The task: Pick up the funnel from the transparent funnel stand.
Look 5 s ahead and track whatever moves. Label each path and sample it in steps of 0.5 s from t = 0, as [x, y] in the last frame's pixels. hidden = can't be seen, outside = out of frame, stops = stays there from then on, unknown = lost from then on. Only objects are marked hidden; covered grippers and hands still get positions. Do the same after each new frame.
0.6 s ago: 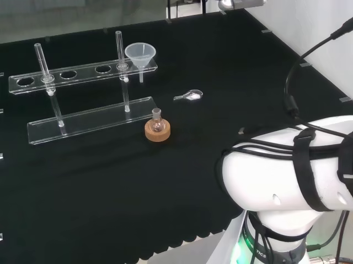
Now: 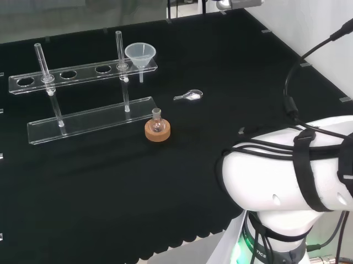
robot's hand: outside outside outside outside [133, 2] [129, 20] [129, 36] [128, 44] [126, 48] [125, 51] [127, 52]

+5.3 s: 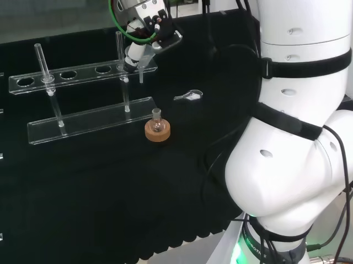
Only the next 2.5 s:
translucent plastic funnel: [141, 58] [142, 61] [142, 57] [137, 43] [136, 34] [136, 29]
robot's hand: [122, 53] [133, 56] [147, 58] [140, 41] [136, 28] [152, 30]

